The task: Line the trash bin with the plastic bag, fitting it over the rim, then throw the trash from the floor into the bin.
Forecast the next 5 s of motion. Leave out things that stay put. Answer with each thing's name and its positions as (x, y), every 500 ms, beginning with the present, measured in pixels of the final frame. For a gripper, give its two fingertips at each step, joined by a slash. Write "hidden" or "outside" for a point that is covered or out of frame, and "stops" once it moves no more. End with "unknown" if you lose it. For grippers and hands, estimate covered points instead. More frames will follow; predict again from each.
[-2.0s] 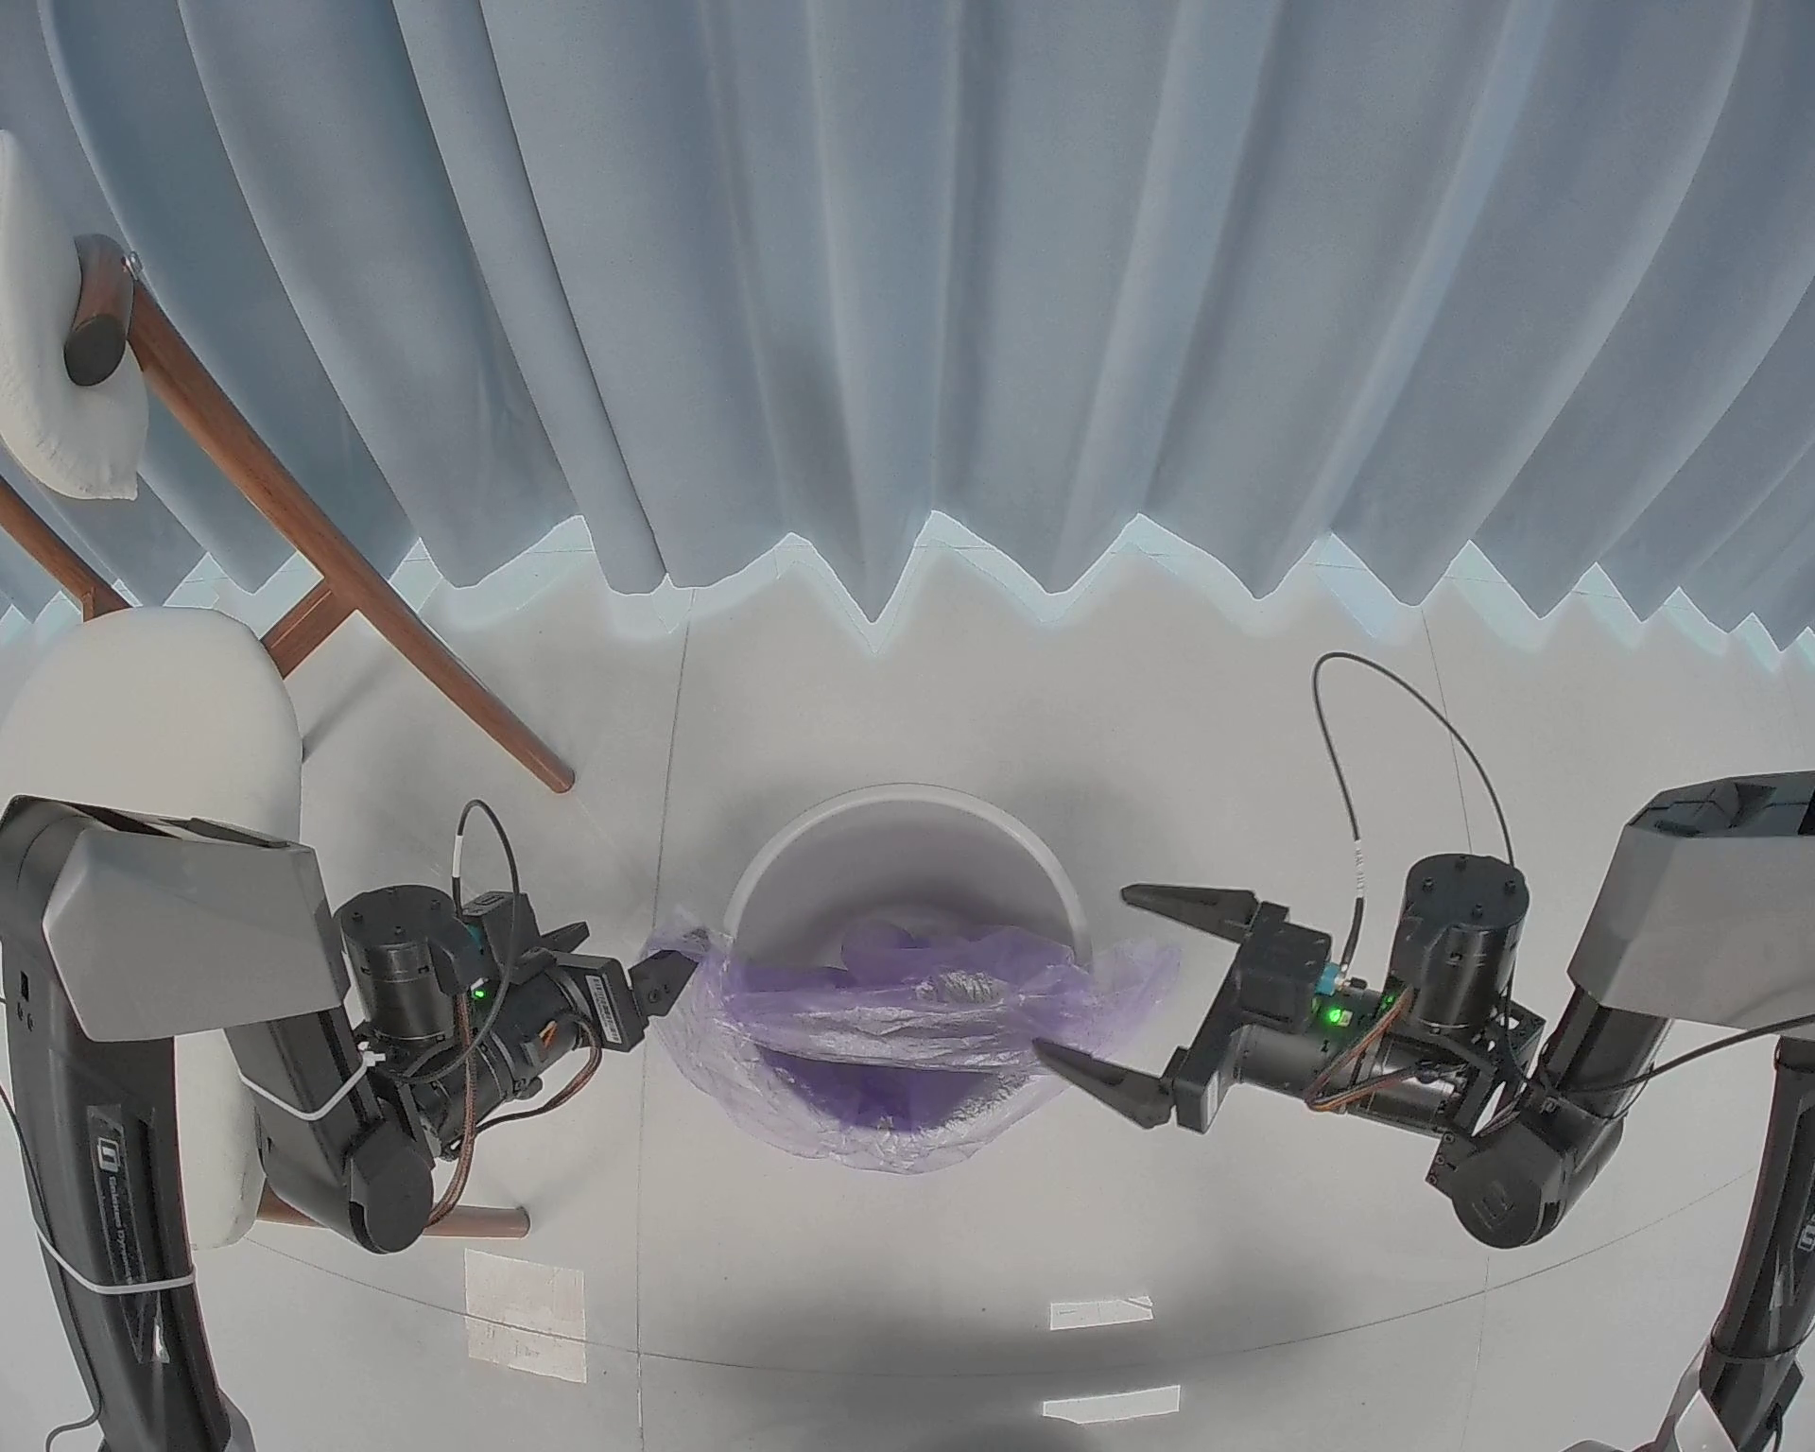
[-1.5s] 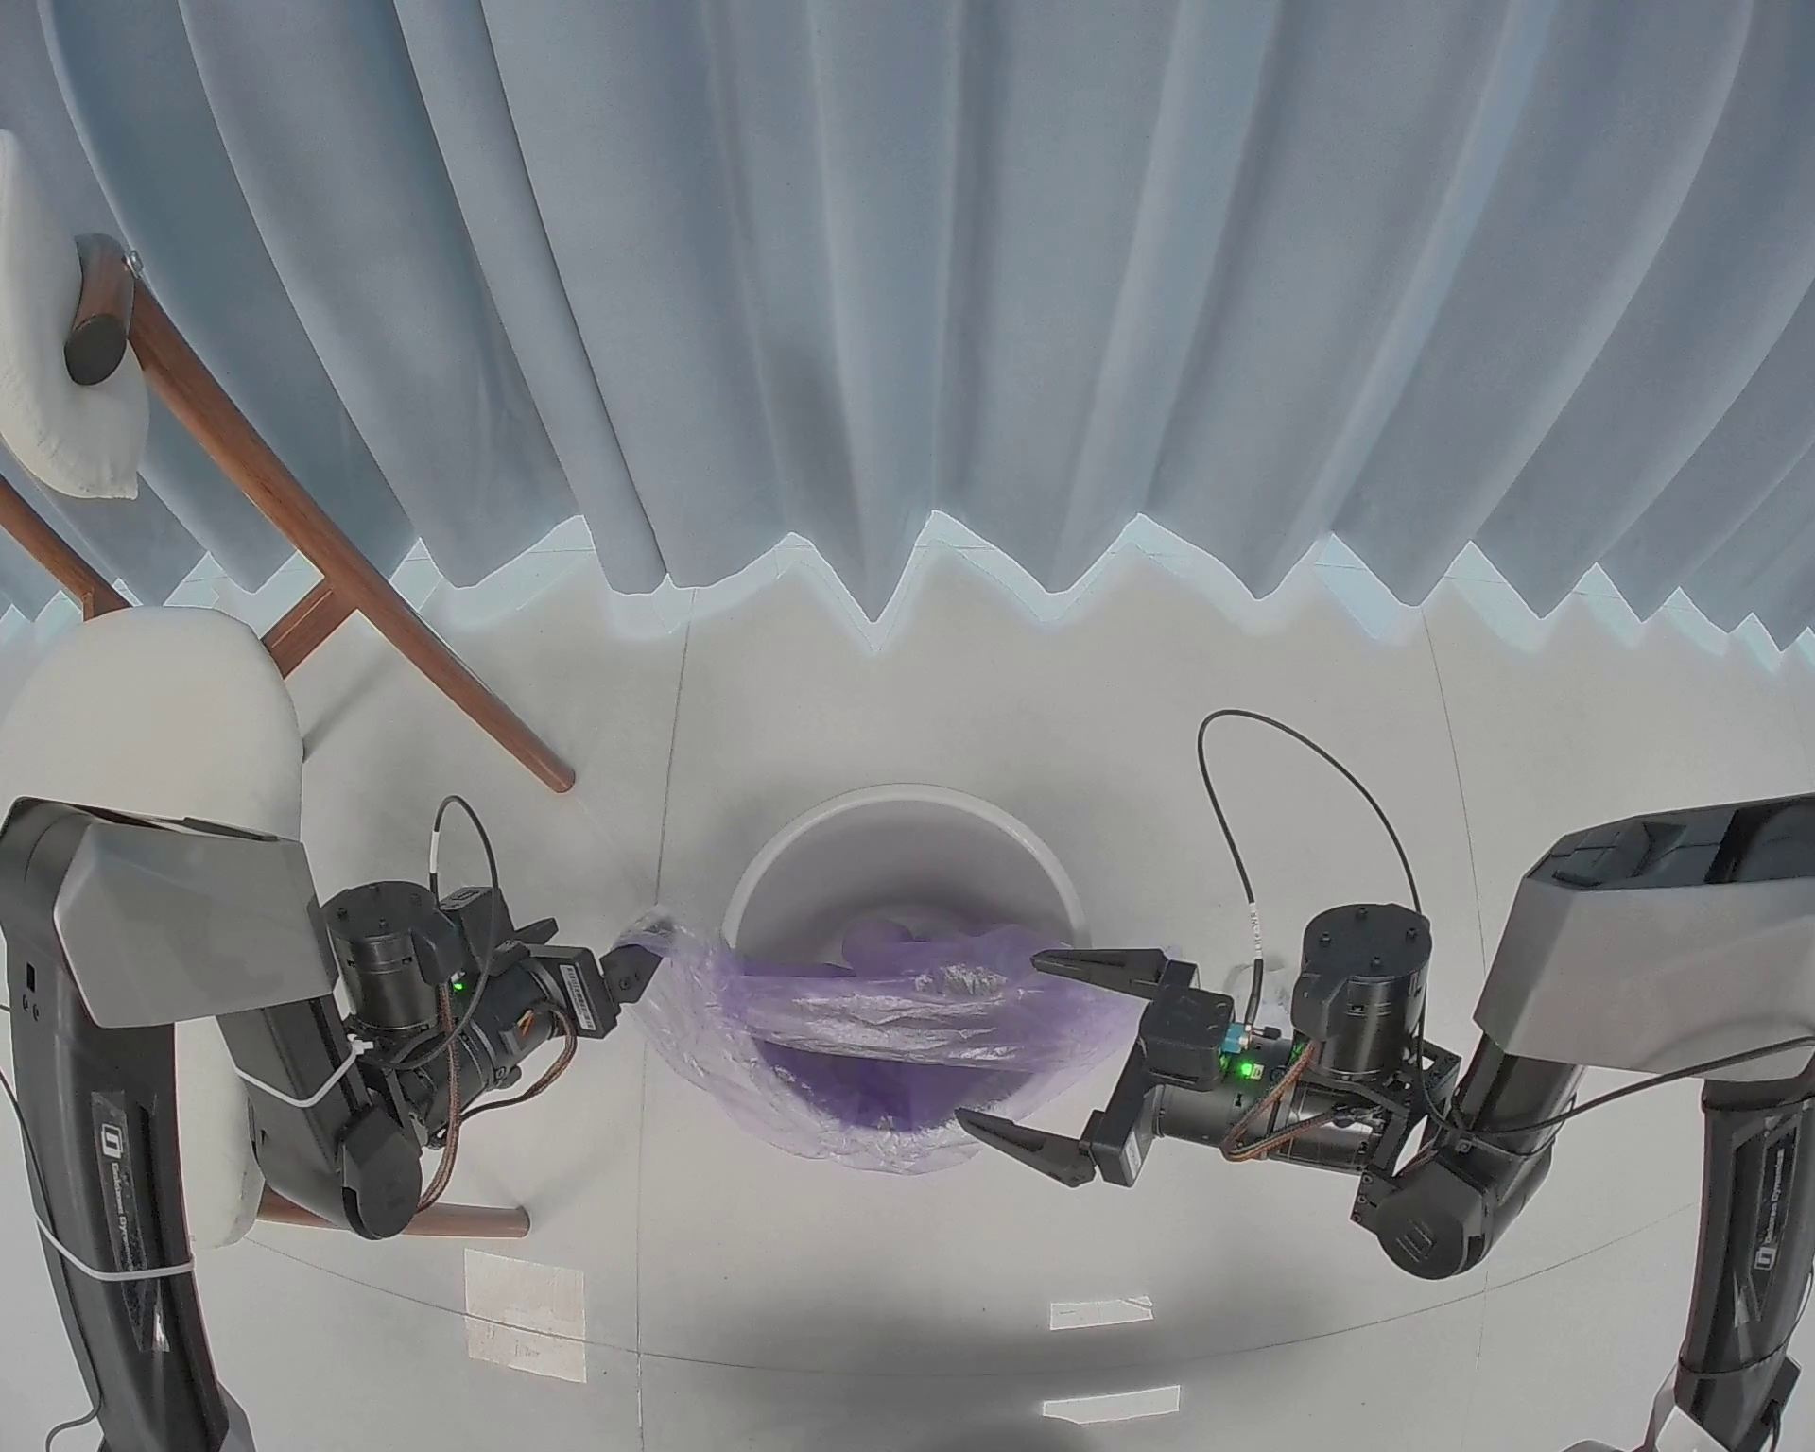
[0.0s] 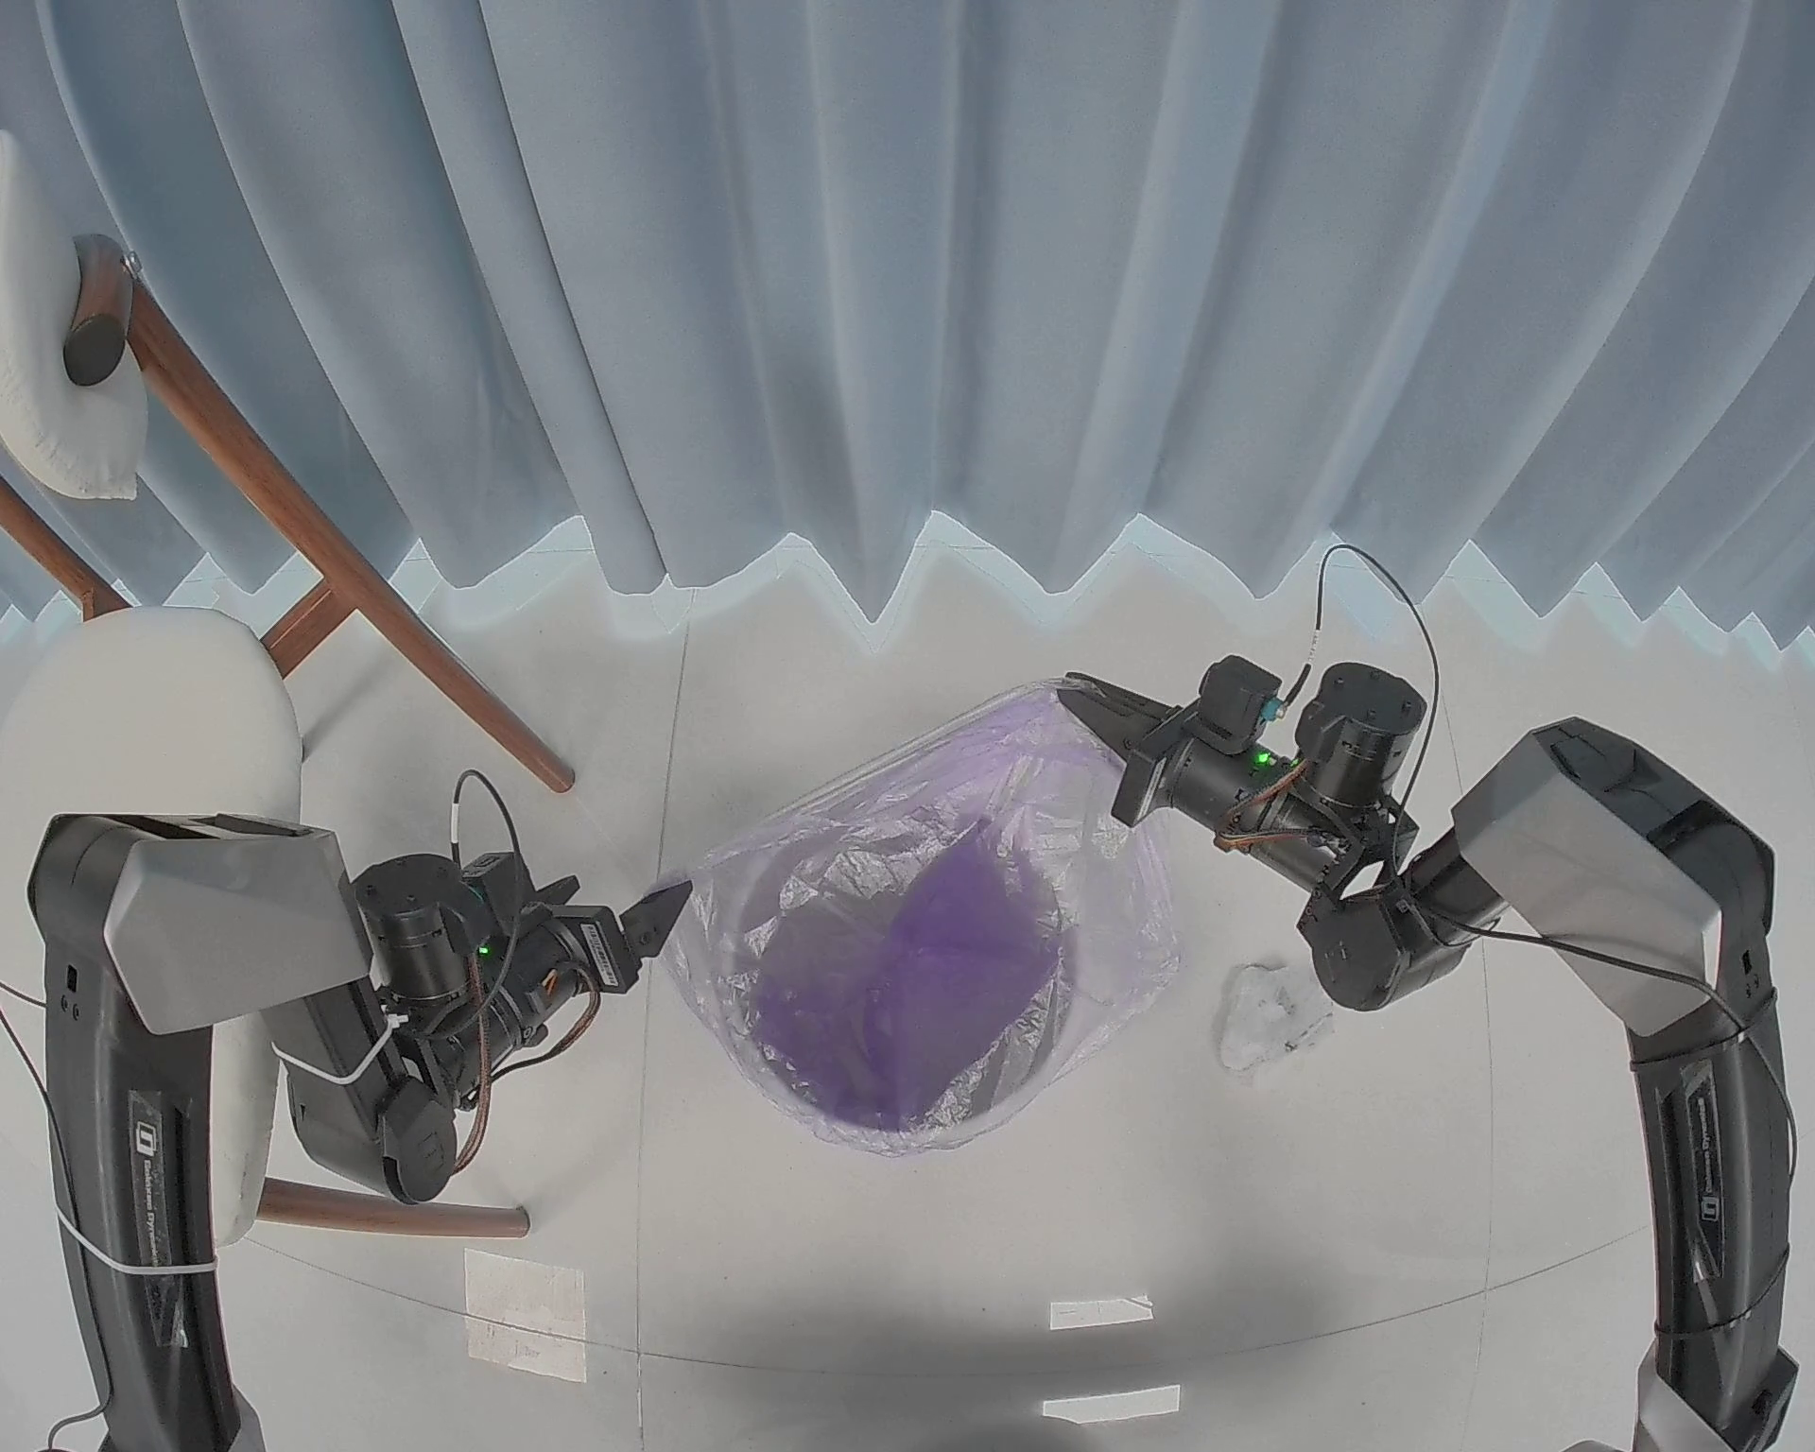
robot's left gripper: (575, 882)/(681, 881) (581, 892)/(687, 889) (584, 897)/(690, 895) (593, 879)/(699, 872) (604, 875)/(712, 869) (602, 874)/(709, 867) (603, 881)/(709, 874) (596, 877)/(700, 868) (604, 888)/(707, 878) (594, 889)/(696, 875) (599, 917)/(700, 903)
robot's right gripper: (1067, 695)/(1072, 692) (1051, 709)/(1064, 703) (1063, 772)/(1138, 746) (1133, 770)/(1205, 742) (1104, 870)/(1186, 815) (1072, 834)/(1146, 784) (1106, 783)/(1110, 782) (1099, 732)/(1104, 733) (1057, 724)/(1062, 725) (1067, 702)/(1072, 704) (1067, 724)/(1072, 726)

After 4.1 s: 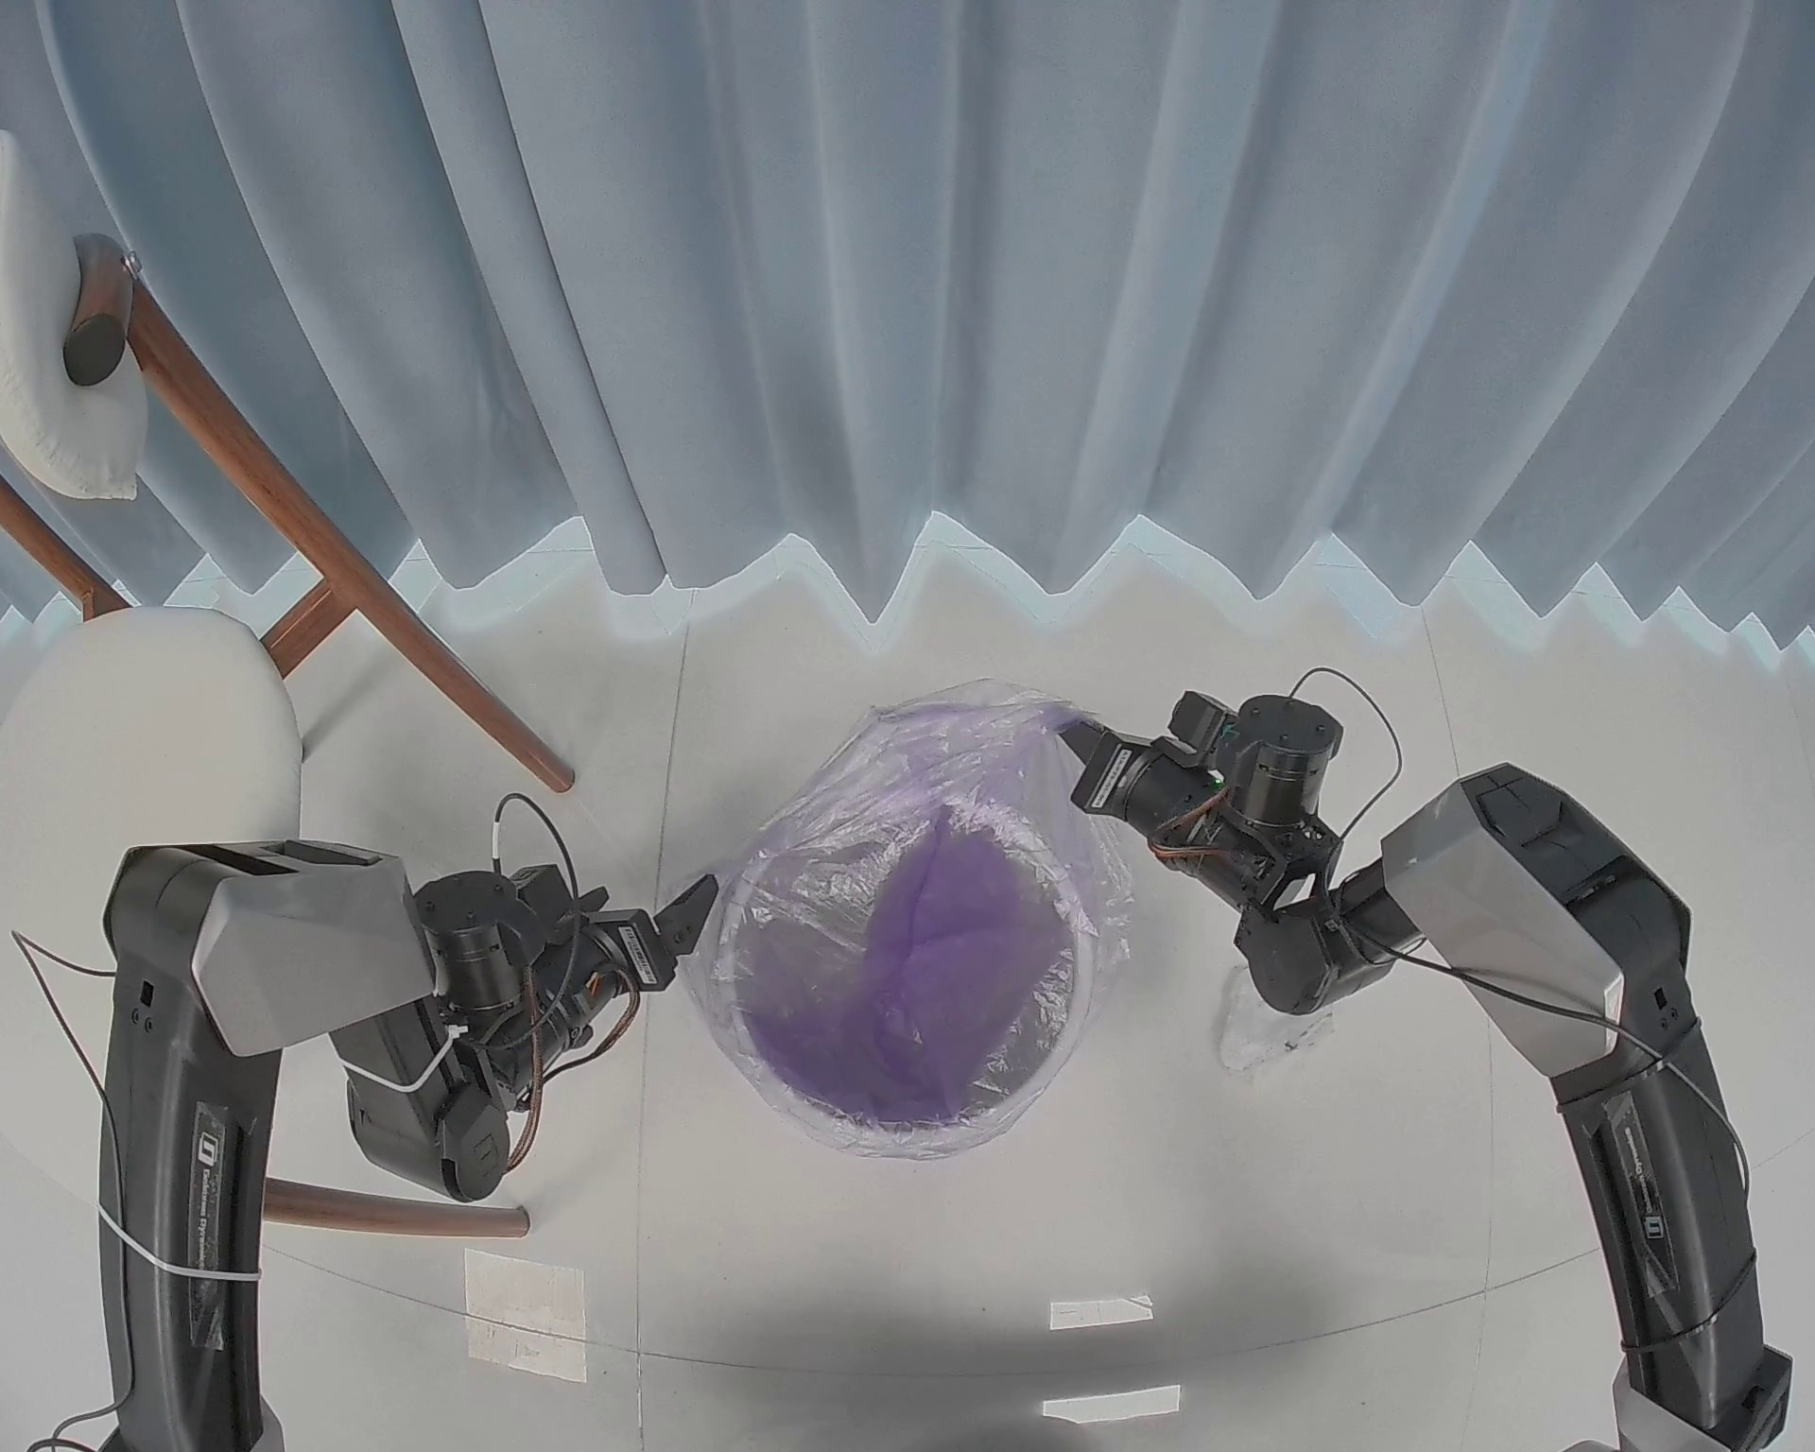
purple plastic bag: (913, 927) (917, 933) (921, 943) (928, 960) (930, 963) (930, 959) (930, 959) (930, 959) (930, 872) (930, 814) (930, 805)
crumpled white trash: (1273, 1015) (1273, 1015) (1273, 1015) (1273, 1015) (1273, 1015) (1273, 1015) (1273, 1015) (1273, 1015) (1267, 947) (1263, 905) (1262, 899)
robot's left gripper: (604, 892)/(707, 881) (596, 895)/(697, 880) (599, 927)/(699, 913) (612, 964)/(715, 954) (609, 958)/(714, 949) (586, 955)/(699, 953) (609, 865)/(730, 881) (651, 713)/(751, 685) (667, 729)/(764, 697) (649, 874)/(758, 865) (635, 930)/(740, 919)
robot's right gripper: (1058, 724)/(1063, 725) (1069, 699)/(1074, 700) (1071, 739)/(1077, 740) (1103, 795)/(1108, 796) (1078, 759)/(1165, 783) (1150, 758)/(1240, 792) (1184, 828)/(1271, 837) (1185, 782)/(1268, 790) (1178, 792)/(1262, 798) (1162, 821)/(1252, 819) (1151, 840)/(1245, 831)

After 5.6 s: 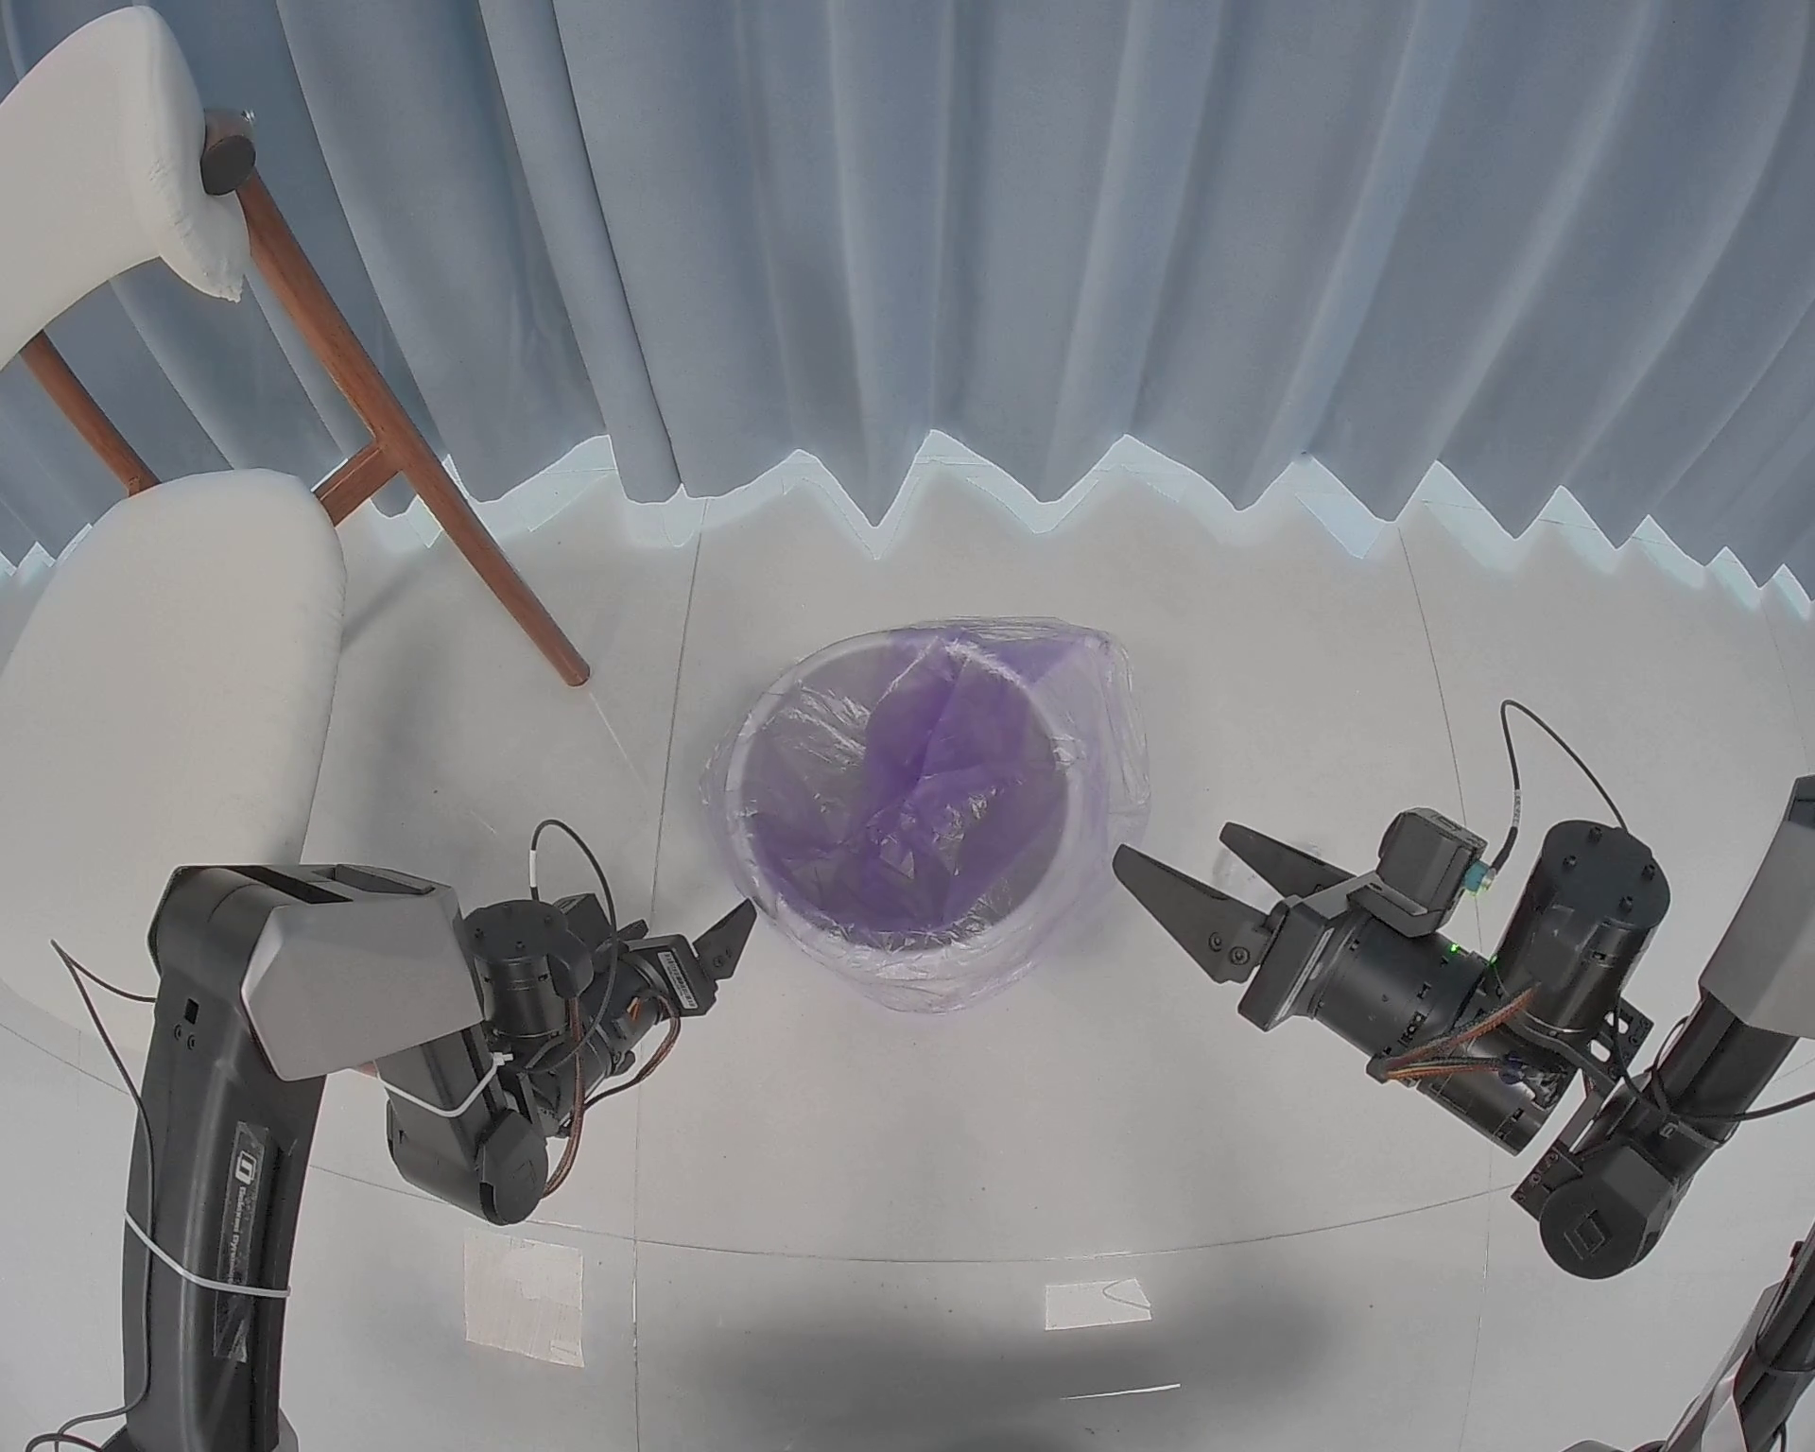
purple plastic bag: (930, 805) (936, 803) (944, 803) (945, 801) (947, 797) (947, 797) (947, 797) (947, 797) (962, 797) (970, 821) (967, 862)
crumpled white trash: (1262, 899) (1262, 899) (1262, 899) (1262, 899) (1262, 899) (1262, 899) (1262, 899) (1262, 899) (1277, 899) (1287, 919) (1286, 952)
robot's left gripper: (644, 925)/(745, 909) (672, 899)/(767, 872) (687, 910)/(784, 884) (689, 931)/(786, 910) (661, 929)/(763, 914) (653, 919)/(755, 896) (643, 869)/(756, 855) (590, 667)/(711, 687) (511, 622)/(620, 661) (491, 610)/(601, 650) (445, 617)/(547, 646)
robot's right gripper: (1127, 866)/(1230, 846) (1127, 860)/(1230, 836) (1126, 852)/(1230, 826) (1119, 859)/(1225, 833) (1112, 872)/(1218, 846) (1101, 886)/(1209, 857) (1102, 890)/(1212, 863) (1221, 768)/(1324, 779) (1348, 733)/(1438, 763) (1392, 813)/(1476, 817) (1367, 850)/(1449, 856)

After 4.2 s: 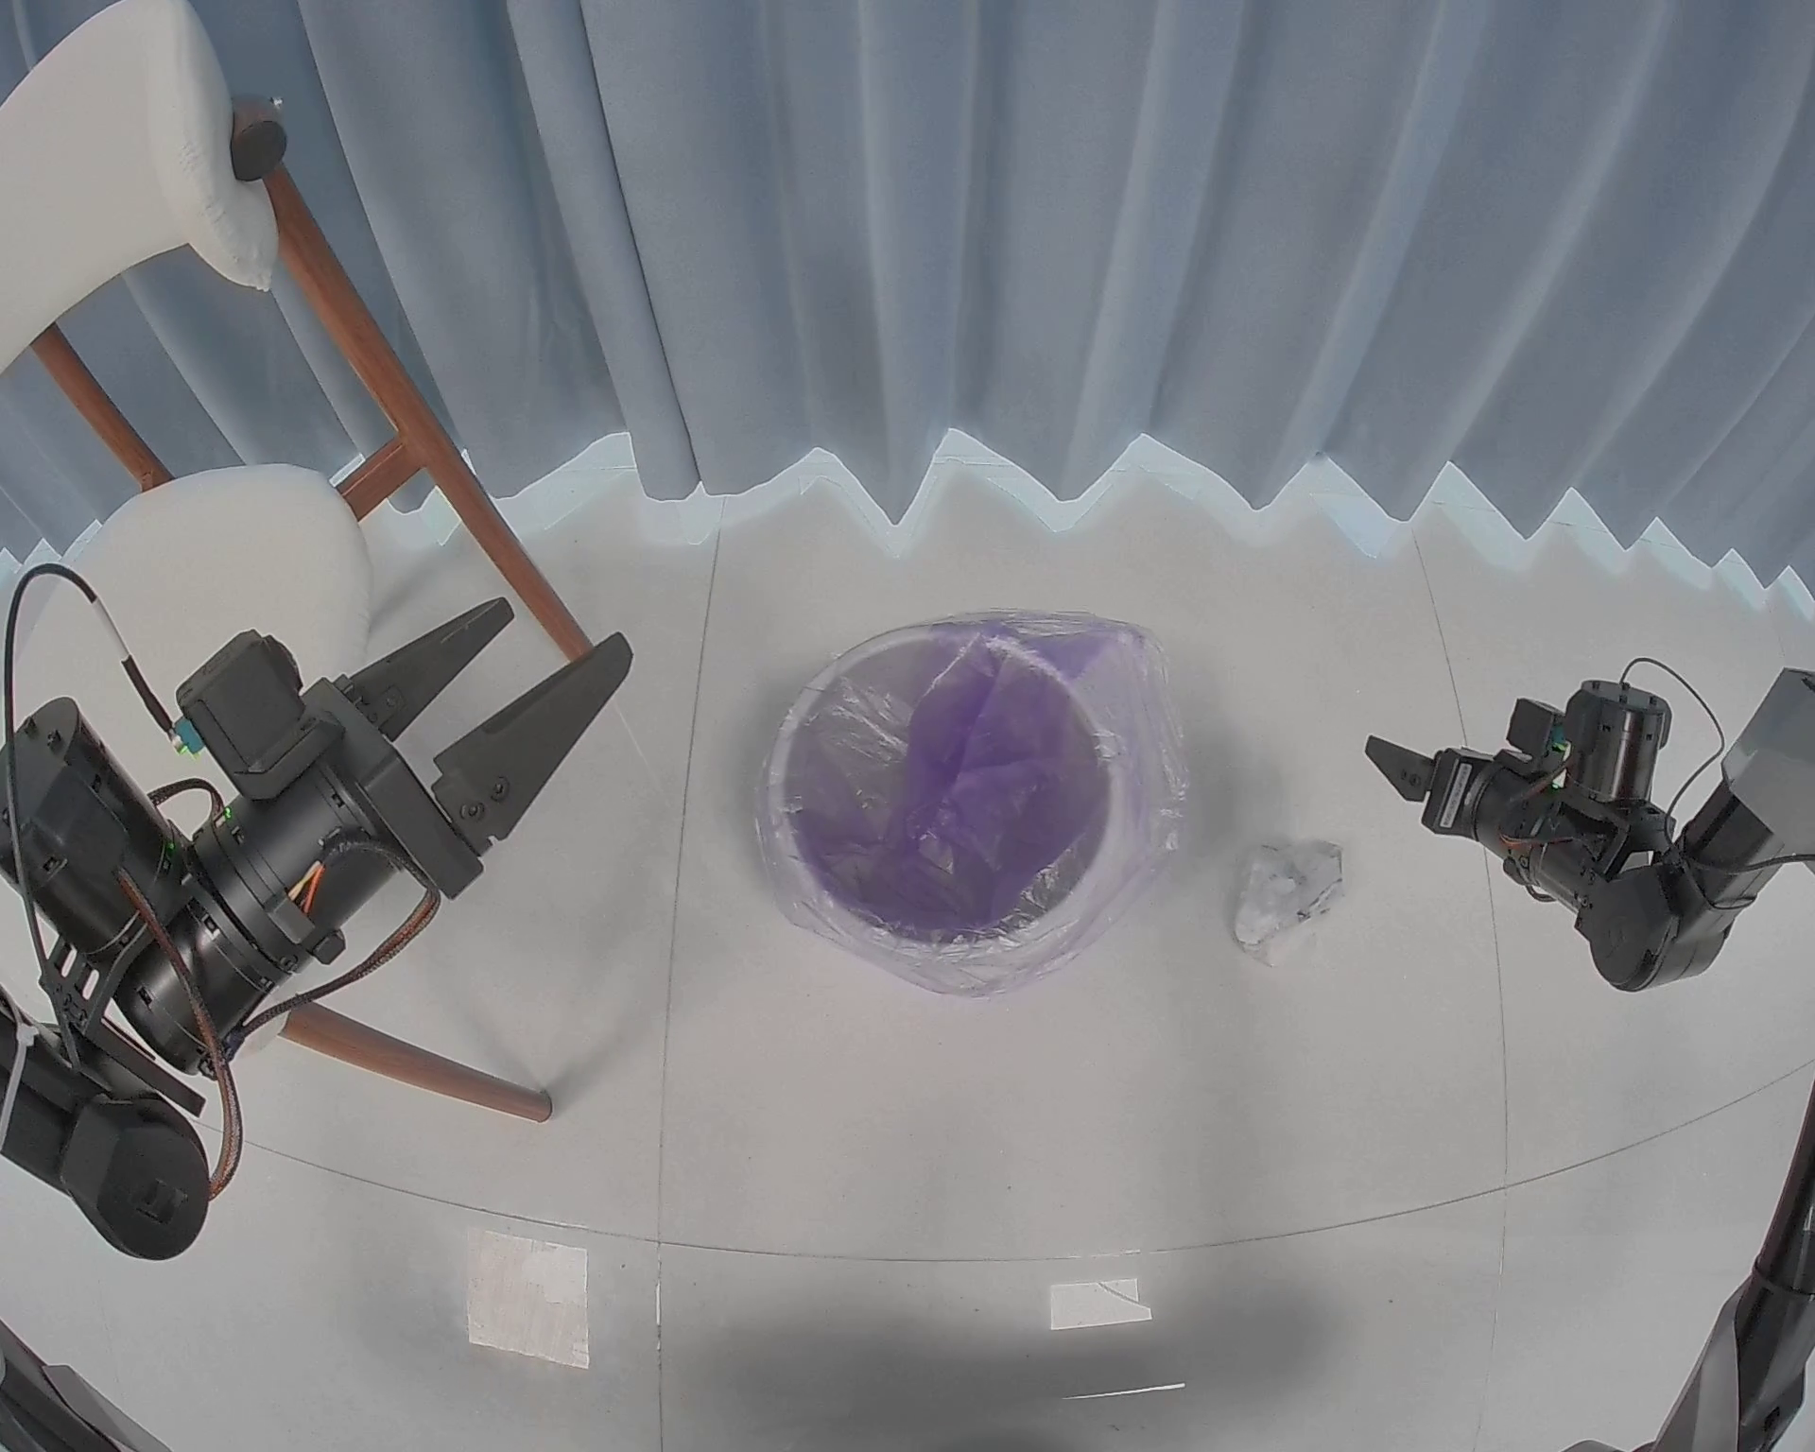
purple plastic bag: (973, 797) (969, 838) (965, 878) (961, 919) stops
crumpled white trash: (1288, 899) (1287, 932) (1286, 965) (1285, 998) (1290, 1001) (1295, 1003) (1336, 992) (1396, 940) (1415, 814) (1226, 801) (1050, 870)
robot's left gripper: (500, 609)/(612, 651) (459, 615)/(564, 646) (439, 596)/(544, 618) (449, 591)/(557, 614) (472, 614)/(589, 650) (488, 637)/(608, 676) (490, 639)/(610, 678) (491, 635)/(611, 676) (478, 621)/(605, 662) (494, 620)/(630, 664) (510, 620)/(649, 668)
robot's right gripper: (1378, 752)/(1466, 766) (1382, 845)/(1465, 849) (1346, 858)/(1427, 864) (1279, 924)/(1362, 925) (1277, 954)/(1360, 958) (1312, 957)/(1333, 959) (1338, 962)/(1345, 963) (1433, 886)/(1440, 887) (1477, 753)/(1483, 754) (1305, 732)/(1311, 733) (1105, 835)/(1113, 836)

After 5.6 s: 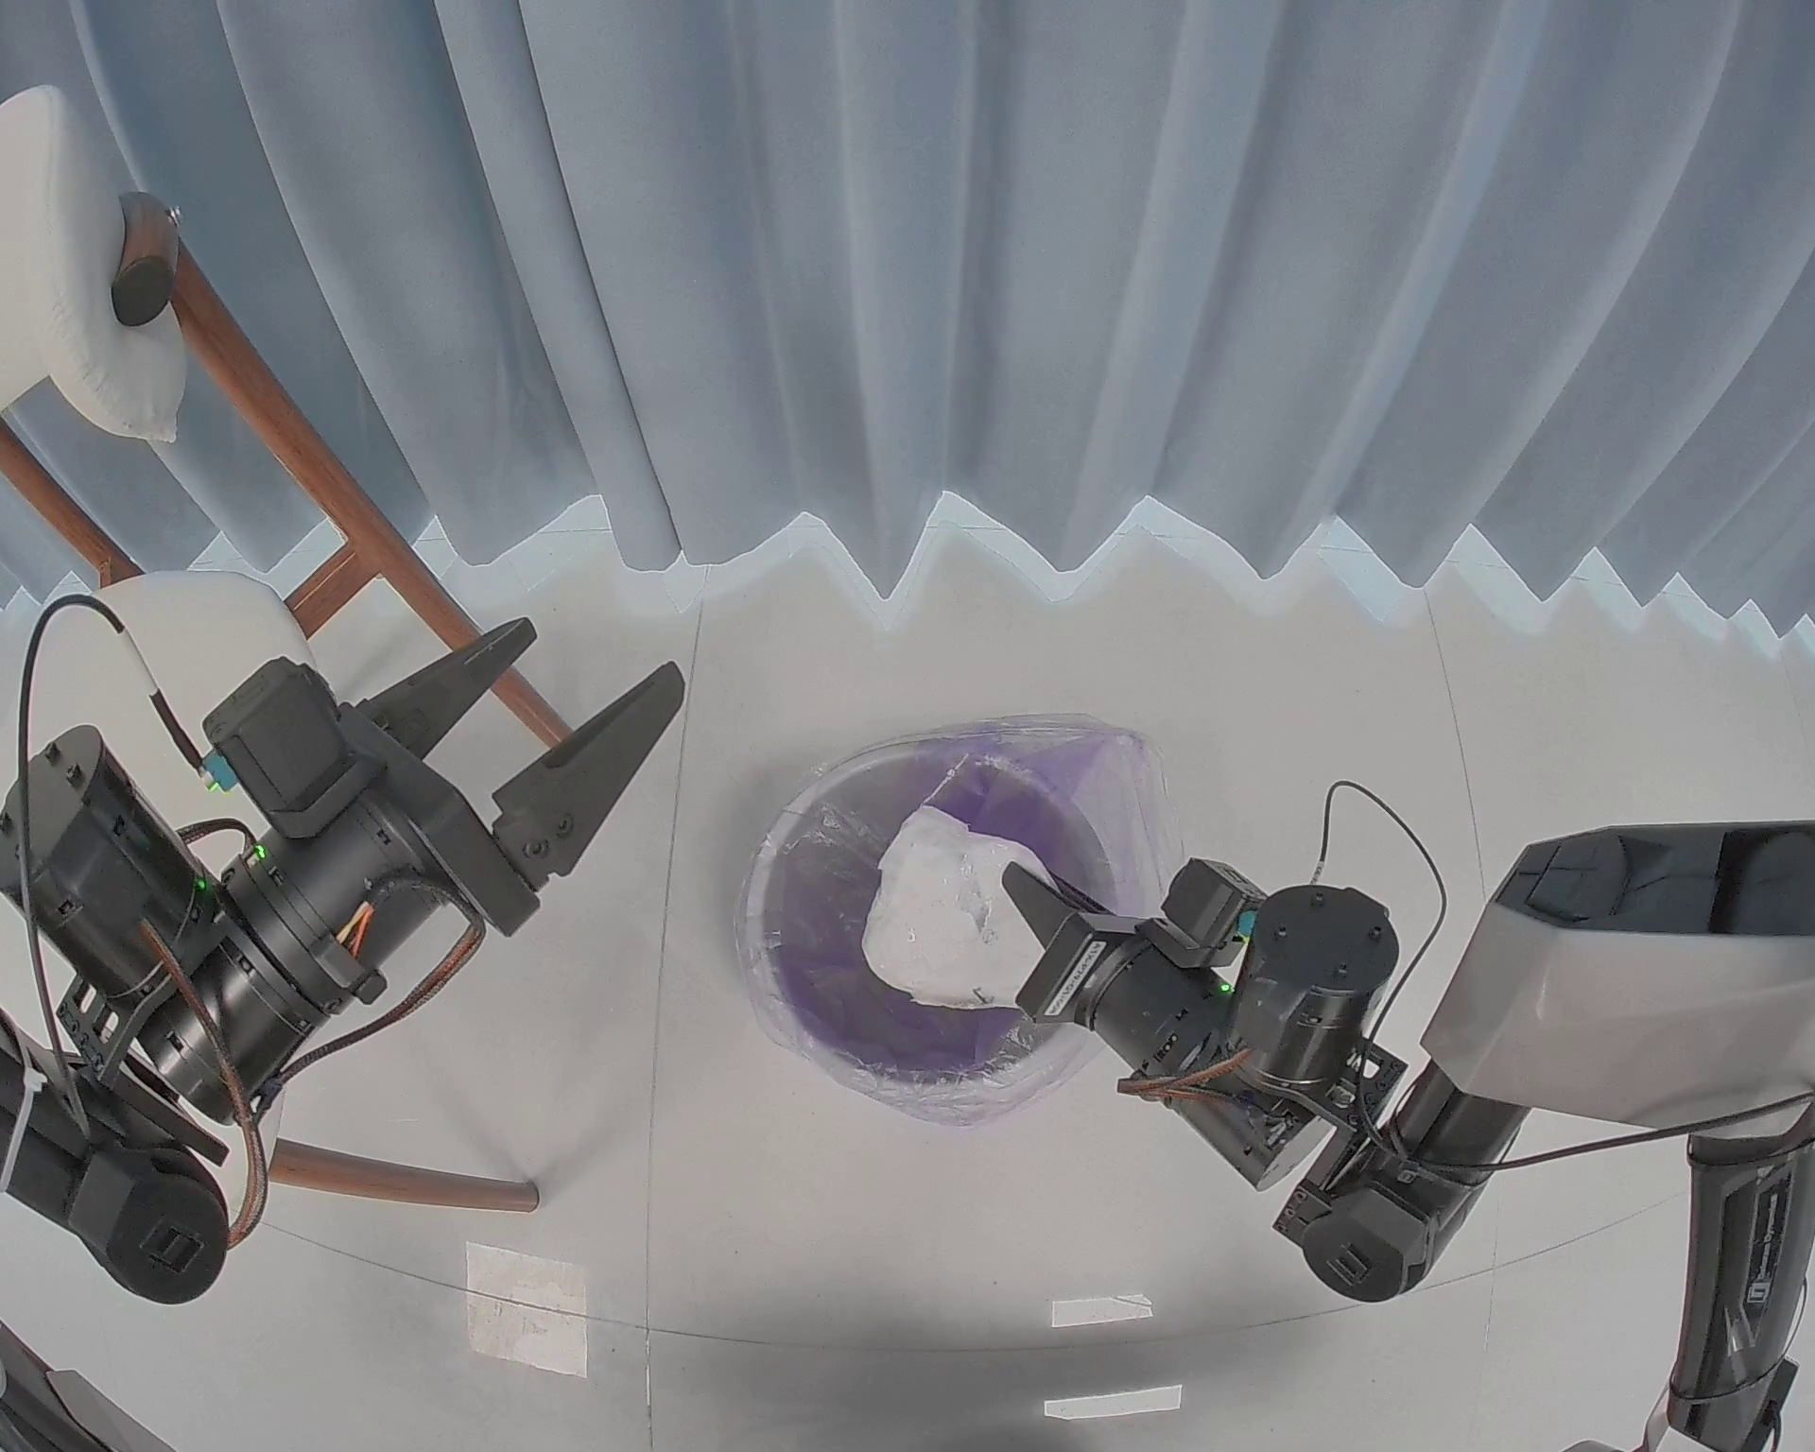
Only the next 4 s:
robot's left gripper: (524, 630)/(665, 681) (530, 636)/(671, 688) (532, 638)/(673, 690) (484, 580)/(623, 620) (176, 633)/(278, 639) outside/(25, 1001) (97, 1208)/(235, 1299) (107, 1215)/(246, 1321) (90, 1221)/(223, 1296)
robot's right gripper: (1018, 878)/(1027, 879) (1007, 870)/(1022, 873) (958, 871)/(1076, 888) (1058, 687)/(1177, 720) (1536, 707)/(1612, 719) (1709, 1057)/(1782, 999) (1691, 1233)/(1788, 1144) (1706, 1219)/(1804, 1150) (1707, 1218)/(1804, 1152)

